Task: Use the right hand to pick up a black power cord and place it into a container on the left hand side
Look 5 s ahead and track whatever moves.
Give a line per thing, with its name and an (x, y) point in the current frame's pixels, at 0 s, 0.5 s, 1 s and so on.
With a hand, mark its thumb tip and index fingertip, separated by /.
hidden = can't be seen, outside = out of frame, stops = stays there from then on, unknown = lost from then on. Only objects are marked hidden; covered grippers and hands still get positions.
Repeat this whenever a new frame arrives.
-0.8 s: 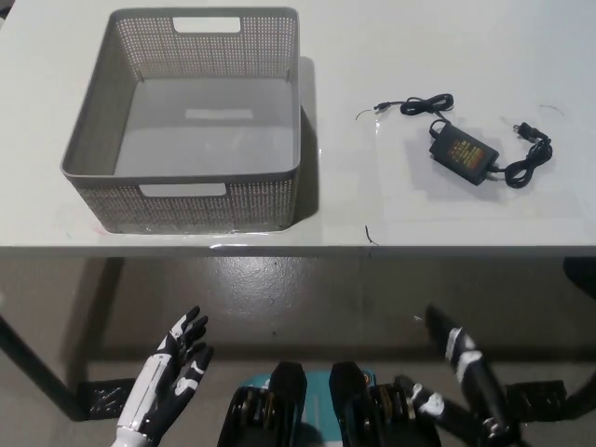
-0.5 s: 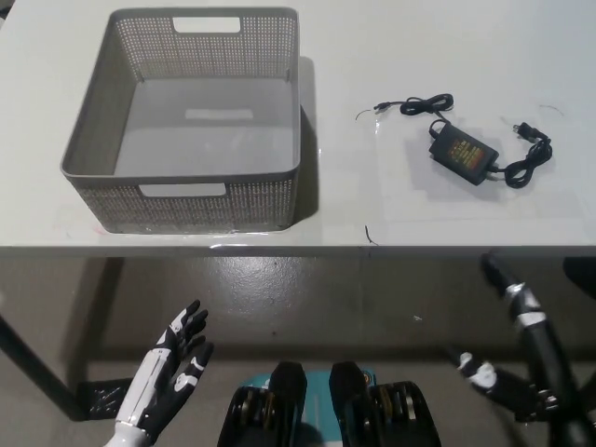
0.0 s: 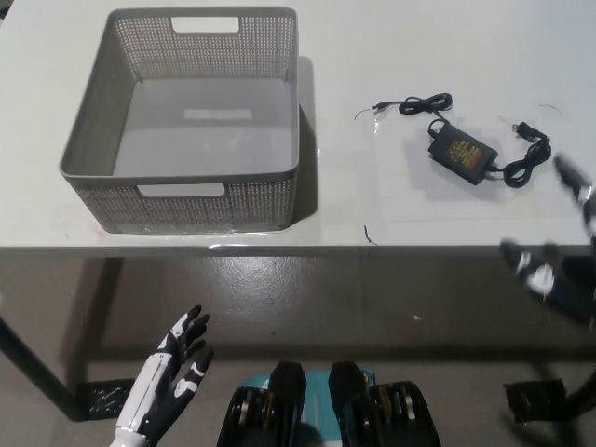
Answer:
black power adapter with cord: (468, 146) (468, 146) (468, 146) (468, 146) (468, 146) (468, 146) (468, 146) (468, 136) (469, 121) (467, 67) (380, 14)
left robot hand: (210, 349)/(199, 305) (210, 369)/(201, 325) (211, 381)/(202, 336) (212, 383)/(203, 338) (214, 379)/(204, 333) (218, 373)/(208, 327) (221, 365)/(210, 316) (224, 359)/(212, 309) (226, 353)/(213, 303) stops
right robot hand: (504, 244)/(558, 157) (464, 155)/(509, 72) (440, 125)/(477, 53) (449, 139)/(476, 79) (460, 146)/(483, 91) (441, 172)/(471, 118) (436, 185)/(470, 131) (450, 170)/(470, 122) (465, 149)/(472, 105) (460, 89)/(479, 45) outside

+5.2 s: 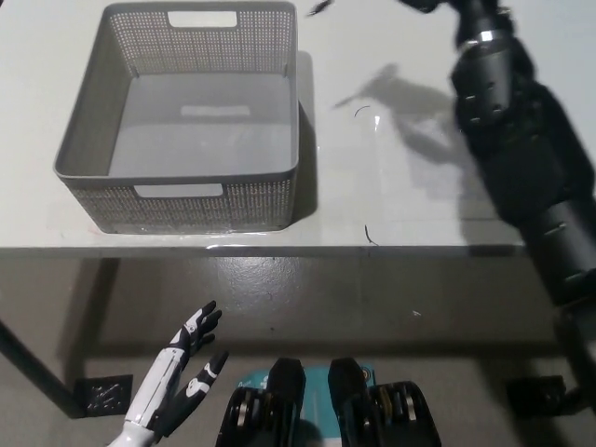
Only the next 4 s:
black power adapter with cord: (322, 6) (158, 11) (168, 55) (206, 144) (217, 168) stops
left robot hand: (226, 353)/(214, 302) (230, 355)/(215, 305) (233, 347)/(218, 297) (236, 342)/(221, 290) (239, 338)/(224, 285) (239, 336)/(224, 284) (235, 329)/(223, 277) (227, 325)/(220, 275) (222, 333)/(215, 285)
right robot hand: outside (191, 7)/(205, 0) (178, 70)/(180, 9) (171, 119)/(185, 27) (185, 32)/(224, 6) outside (396, 128)/(448, 43) (370, 319)/(405, 231) (373, 364)/(403, 291)

